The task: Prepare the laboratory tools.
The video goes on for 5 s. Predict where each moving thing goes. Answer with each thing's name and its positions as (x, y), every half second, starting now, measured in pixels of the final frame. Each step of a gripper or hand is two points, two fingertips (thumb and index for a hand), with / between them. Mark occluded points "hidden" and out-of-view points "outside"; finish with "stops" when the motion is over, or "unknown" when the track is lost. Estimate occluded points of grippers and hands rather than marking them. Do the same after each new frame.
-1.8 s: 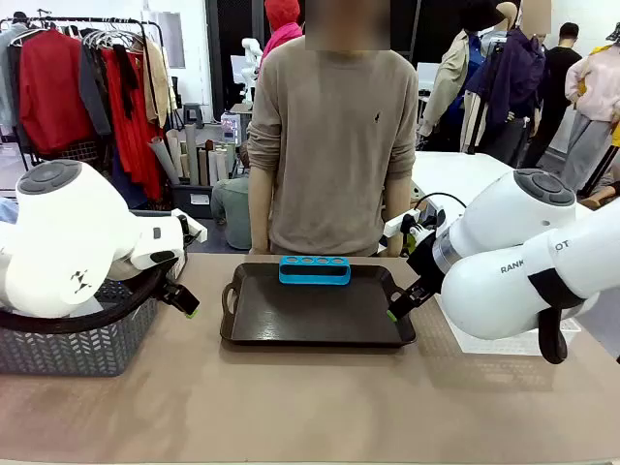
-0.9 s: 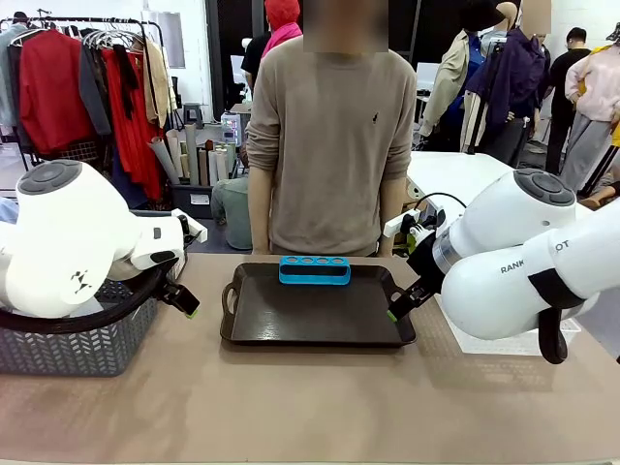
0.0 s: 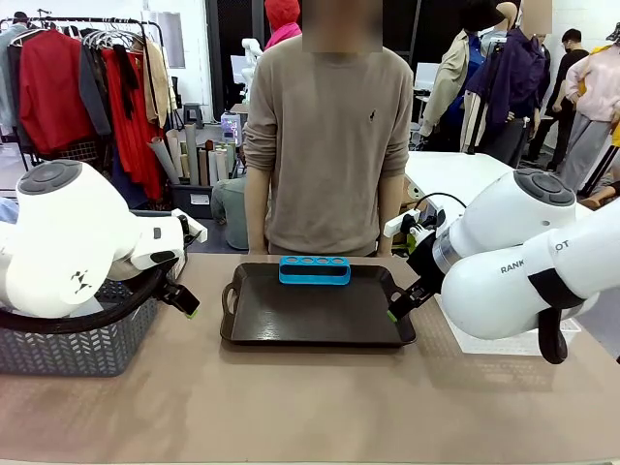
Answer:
hand on the right: (375, 274)/(379, 290) (377, 274)/(381, 290) (378, 274)/(382, 290) (376, 274)/(380, 290) (376, 274)/(380, 290) (377, 274)/(381, 290) (377, 274)/(381, 290) (380, 274)/(384, 289) (391, 270)/(397, 284) (408, 246)/(417, 255) (455, 263)/(470, 271)
robot's left gripper: (193, 314)/(162, 293) (210, 301)/(179, 285) (187, 256)/(162, 243) (181, 245)/(157, 231) (168, 217)/(147, 201) (131, 170)/(115, 152) (102, 140)/(85, 121) (107, 130)/(90, 113) (106, 121)/(89, 106) stops
robot's right gripper: (416, 309)/(385, 329) (395, 314)/(365, 331) (400, 271)/(373, 283) (407, 258)/(381, 268) (411, 241)/(385, 251) (444, 169)/(422, 168) (480, 143)/(462, 136) (507, 142)/(492, 140) (518, 150)/(505, 153) stops

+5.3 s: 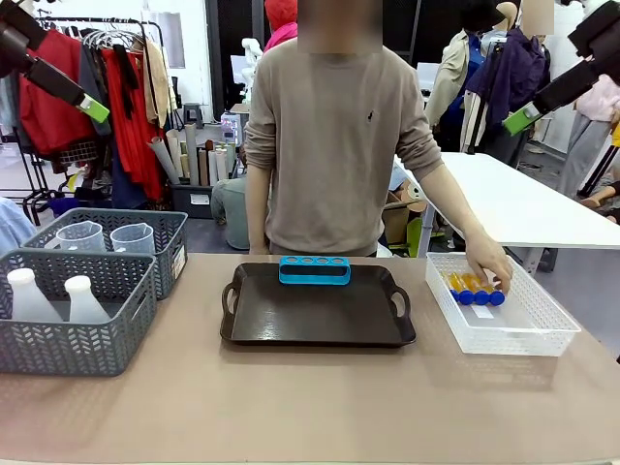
yellow test tube with blue cap: (487, 289) (492, 288) (430, 214) (356, 95) (332, 20) hidden hidden hidden (339, 129) (343, 236) (338, 260)
hand on the right: (485, 284)/(506, 293) (492, 287)/(511, 294) (426, 201)/(447, 208) (360, 81)/(368, 76) (337, 2)/(343, 0) outside outside outside (342, 116)/(347, 105) (345, 223)/(343, 220) (341, 239)/(344, 249)
robot's left gripper: (106, 122)/(89, 107) (106, 122)/(89, 107) (106, 122)/(89, 107) (106, 122)/(89, 107) (114, 160)/(91, 137) (107, 196)/(76, 173) (110, 195)/(79, 172) (112, 221)/(72, 204) (129, 230)/(90, 219) (134, 244)/(96, 236) (140, 254)/(105, 246)

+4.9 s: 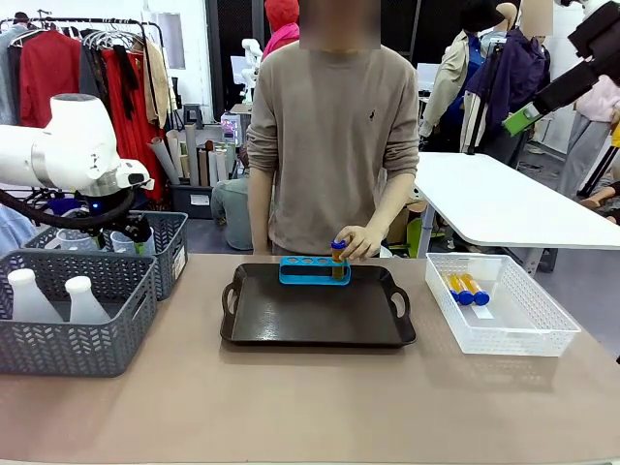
yellow test tube with blue cap: (475, 289) (475, 289) (475, 289) (475, 289) (475, 289) (419, 184) (363, 79) hidden hidden hidden (317, 131)
clear plastic measuring cup: (133, 250) (134, 250) (135, 248) (134, 246) (134, 229) (128, 207) (122, 185) (134, 154) (157, 117) (185, 141) (212, 165)
hand on the right: (335, 241)/(341, 256) (364, 229)/(354, 223) (398, 260)/(405, 272) (389, 235)/(391, 244) (469, 284)/(488, 294) (418, 176)/(432, 176) (366, 69)/(375, 59) outside outside outside (323, 114)/(316, 101)
robot's left gripper: (138, 251)/(103, 244) (139, 259)/(107, 252) (131, 256)/(116, 252) (125, 254)/(120, 253) (122, 237)/(116, 235) (105, 189)/(99, 187) (101, 178)/(95, 175) (112, 169)/(108, 166) (125, 122)/(123, 119) (127, 110)/(125, 106) (181, 166)/(180, 163)

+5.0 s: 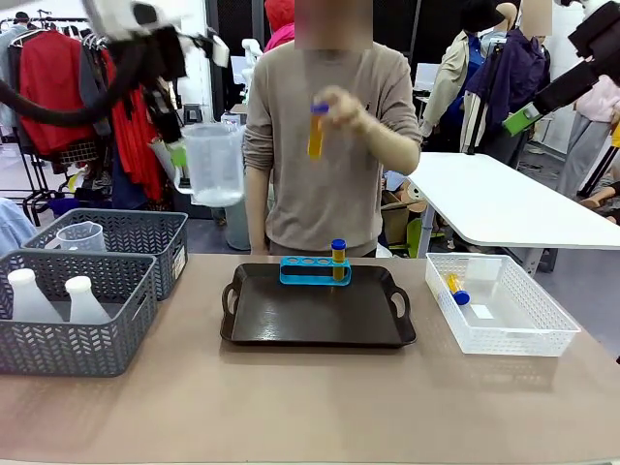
yellow test tube with blue cap: (317, 131) (320, 226) (324, 255) (324, 260) (324, 260) (324, 260) (324, 260) (324, 260) (324, 260) hidden hidden
yellow test tube with blue cap: (457, 289) (457, 289) (457, 289) (457, 289) (457, 289) (457, 289) (457, 289) (457, 289) (457, 289) (421, 208) (385, 128)
clear plastic measuring cup: (212, 165) (241, 191) (225, 178) (205, 174) (196, 167) (214, 177) (295, 216) (322, 238) (349, 261) (351, 277) (354, 294)
hand on the right: (323, 114)/(316, 101) (318, 204)/(328, 216) (322, 233)/(331, 246) (360, 209)/(344, 205) (394, 254)/(400, 266) (389, 268)/(393, 282) (387, 261)/(393, 273) (420, 273)/(433, 284) (453, 286)/(473, 294) (419, 201)/(434, 200) (386, 116)/(395, 106)
robot's left gripper: (181, 166)/(180, 163) (216, 199)/(215, 196) (194, 181)/(193, 178) (174, 177)/(173, 174) (166, 172)/(164, 169) (187, 183)/(186, 180) (267, 221)/(266, 218) (310, 254)/(310, 251) (322, 263)/(321, 260) (320, 280)/(320, 277) (327, 294)/(327, 290)

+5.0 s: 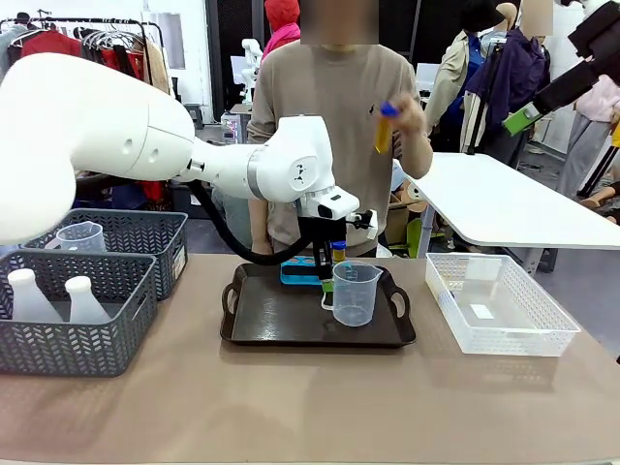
yellow test tube with blue cap: (385, 128) hidden hidden hidden hidden (325, 126) (313, 195) (308, 244) (310, 257) stops
hand on the right: (386, 116)/(395, 106) outside outside outside outside (326, 114)/(329, 97) (311, 176)/(316, 181) (304, 223)/(312, 238) (341, 218)/(334, 218) (375, 228)/(367, 226) (393, 260)/(399, 272)
robot's left gripper: (327, 294)/(327, 290) (329, 294)/(329, 283) (327, 285)/(328, 264) (320, 276)/(320, 253) (298, 244)/(290, 221) (242, 203)/(212, 183) (155, 194)/(107, 180) (108, 229)/(57, 218) (108, 263)/(61, 255) (108, 264)/(62, 255) (91, 278)/(44, 271)

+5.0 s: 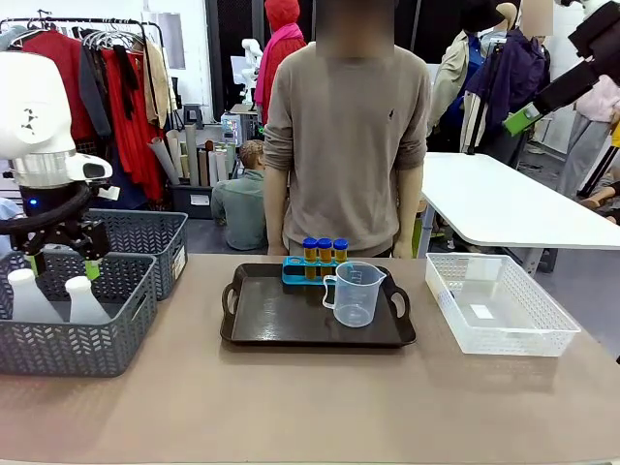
yellow test tube with blue cap: (445, 289) (445, 289) (445, 289) (446, 288) (436, 244) (383, 123) (338, 37) hidden hidden (302, 111) (297, 214)
white conical flask: (89, 316) (89, 316) (89, 316) (91, 315) (86, 291) (64, 227) (50, 172) (55, 151) (89, 160) (162, 190) (184, 197)
hand on the right: (393, 260)/(399, 272) (393, 258)/(401, 270) (401, 259)/(414, 268) (444, 280)/(460, 294) (432, 241)/(448, 249) (383, 113)/(396, 109) (342, 26)/(350, 12) outside outside (302, 100)/(305, 79) (292, 197)/(300, 206)
robot's left gripper: (91, 278)/(44, 271) (98, 286)/(50, 283) (99, 293)/(56, 291) (90, 298)/(69, 297) (86, 281)/(66, 280) (52, 208)/(30, 205) (33, 119)/(12, 114) (35, 97)/(16, 93) (78, 136)/(61, 132) (167, 173)/(153, 169) (188, 183)/(175, 180)

